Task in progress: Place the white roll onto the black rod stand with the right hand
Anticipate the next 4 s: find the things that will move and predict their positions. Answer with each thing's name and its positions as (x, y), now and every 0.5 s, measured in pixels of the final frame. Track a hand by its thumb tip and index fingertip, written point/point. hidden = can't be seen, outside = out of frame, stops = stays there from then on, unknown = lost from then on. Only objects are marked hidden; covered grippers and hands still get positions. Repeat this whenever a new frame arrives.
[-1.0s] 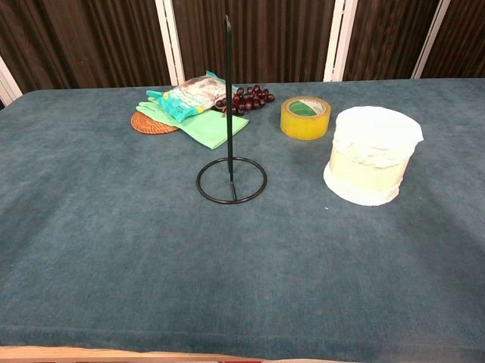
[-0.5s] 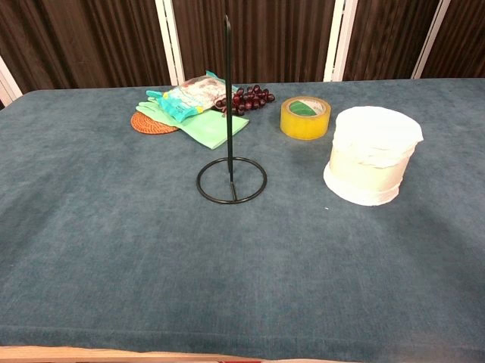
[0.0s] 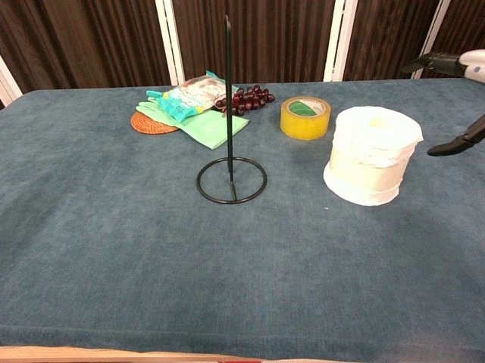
white paper roll: (371, 155) (371, 155) (370, 150) (364, 105) (322, 13) (264, 8) (233, 28) (236, 84) (231, 145)
right robot hand: (428, 153)/(402, 70) (392, 155)/(373, 87) (381, 161)/(364, 101) (379, 105)/(371, 64) (380, 8)/(375, 0) outside (233, 8)/(235, 0) (249, 32)/(246, 0) (321, 61)/(341, 0)

